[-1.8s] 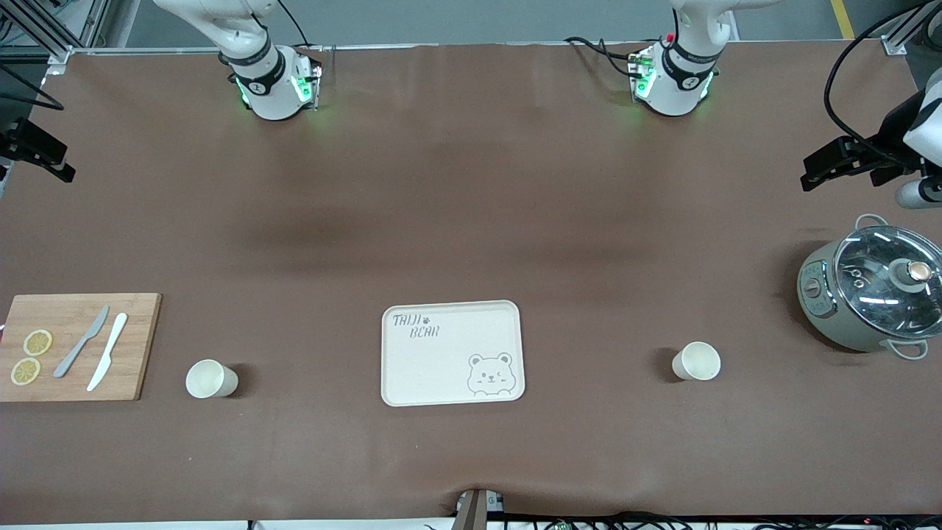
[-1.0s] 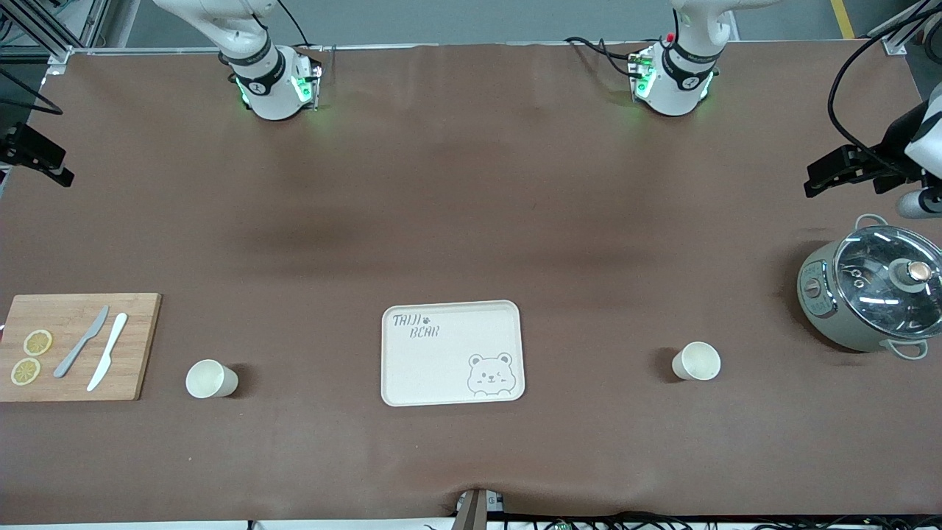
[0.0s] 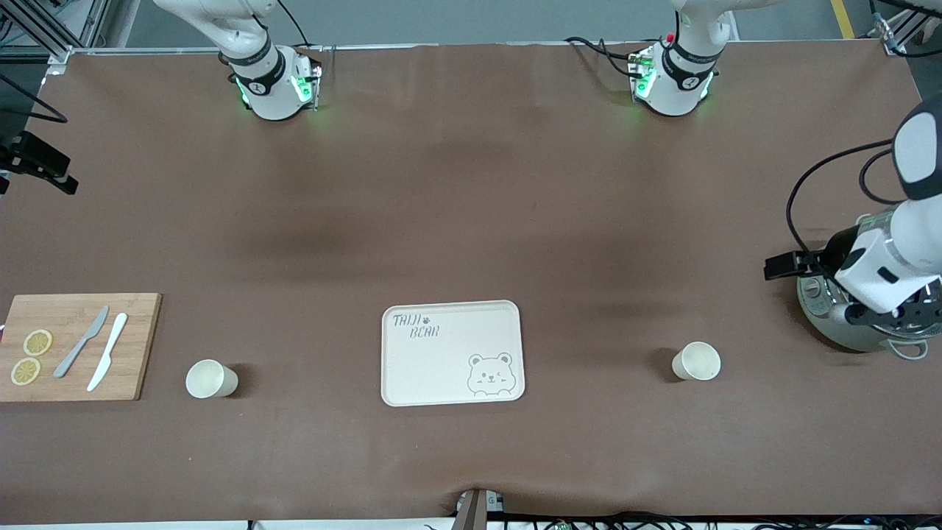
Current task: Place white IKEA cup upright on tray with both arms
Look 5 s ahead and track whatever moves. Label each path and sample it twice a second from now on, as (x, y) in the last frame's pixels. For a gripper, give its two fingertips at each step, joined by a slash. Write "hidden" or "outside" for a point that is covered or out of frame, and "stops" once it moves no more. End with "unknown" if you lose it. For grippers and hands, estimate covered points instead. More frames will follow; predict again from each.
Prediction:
white cup: (696, 362) (696, 362) (696, 362) (696, 362) (696, 362) (696, 366) (695, 370) (687, 372) (639, 368) (575, 353) (536, 340)
robot's left gripper: (768, 275)/(821, 274) (752, 310)/(803, 313) (732, 339)/(780, 342) (713, 360)/(757, 363) (698, 367)/(739, 371) (698, 369)/(724, 371) (708, 371)/(709, 371) (700, 378)/(702, 378) (656, 374)/(657, 375) (583, 353)/(584, 353) (544, 336)/(546, 336)
robot's right gripper: (9, 189)/(74, 189) (84, 225)/(147, 219) (164, 287)/(217, 284) (149, 336)/(199, 333) (121, 372)/(168, 371) (120, 387)/(166, 386) (129, 385)/(174, 384) (144, 382)/(187, 380) (160, 380)/(201, 377) (167, 382)/(207, 379) (183, 383)/(204, 381)

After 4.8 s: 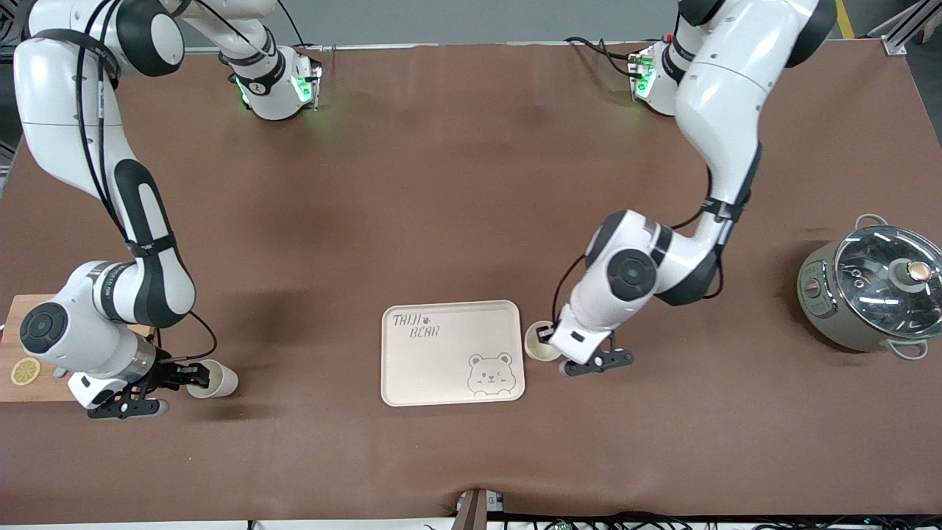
white cup: (545, 342) (523, 338) (502, 334) stops
white cup: (212, 380) (213, 381) (215, 382) (220, 383) (261, 380) (340, 367) (373, 359) (390, 359) (397, 359) stops
robot's left gripper: (556, 341)/(557, 341) (531, 335)/(533, 335) (510, 333)/(511, 333) (505, 335)/(511, 333) (495, 338)/(528, 328) (512, 327)/(554, 315) (579, 338)/(626, 328) (660, 328)/(711, 323) (725, 302)/(780, 298) (765, 263)/(822, 259) (788, 236)/(848, 233)
robot's right gripper: (178, 383)/(206, 381) (189, 383)/(201, 382) (199, 383)/(201, 383) (202, 381)/(203, 381) (242, 378)/(244, 378) (331, 358)/(333, 359) (364, 351)/(365, 352) (382, 352)/(384, 353) (387, 353)/(388, 354) stops

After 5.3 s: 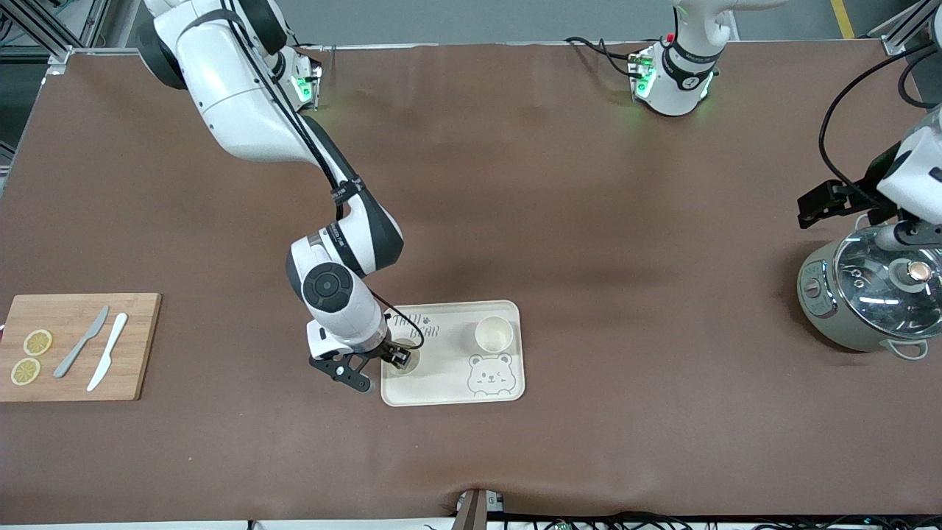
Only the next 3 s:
robot's right gripper: (375, 350)/(399, 362) (350, 327)/(389, 347) (254, 248)/(307, 266) (98, 179)/(162, 191) (33, 195)/(95, 202) (33, 194)/(93, 199) (28, 187)/(88, 191)

